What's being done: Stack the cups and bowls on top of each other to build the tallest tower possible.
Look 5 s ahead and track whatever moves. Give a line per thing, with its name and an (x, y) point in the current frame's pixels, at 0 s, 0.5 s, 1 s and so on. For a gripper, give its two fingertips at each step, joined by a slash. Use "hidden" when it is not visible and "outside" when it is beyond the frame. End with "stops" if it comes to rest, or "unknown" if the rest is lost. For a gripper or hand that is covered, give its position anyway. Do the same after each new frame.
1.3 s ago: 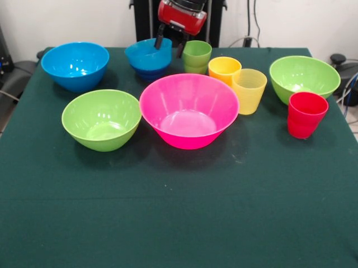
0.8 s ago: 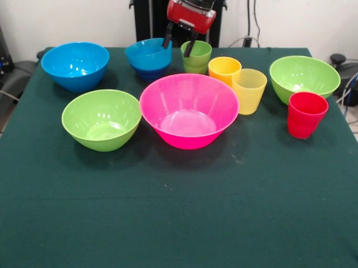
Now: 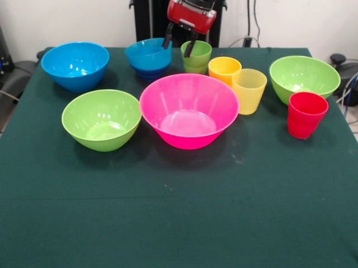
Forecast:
gripper: (185, 56)/(170, 49) (185, 56)/(170, 49) (196, 54)/(180, 47) (205, 47)/(188, 40) (188, 61)/(172, 53) (180, 68)/(164, 60) (187, 68)/(171, 61) (190, 65)/(173, 58) (183, 64)/(167, 57) (178, 74)/(163, 67) (186, 89)/(170, 83)

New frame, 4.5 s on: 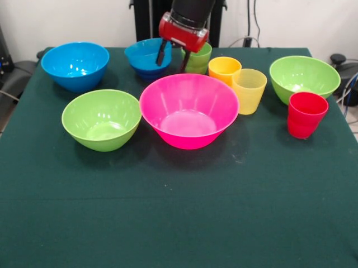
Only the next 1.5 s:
gripper: (178, 74)/(163, 67) (186, 89)/(170, 83) (189, 92)/(173, 86) (198, 80)/(181, 74)

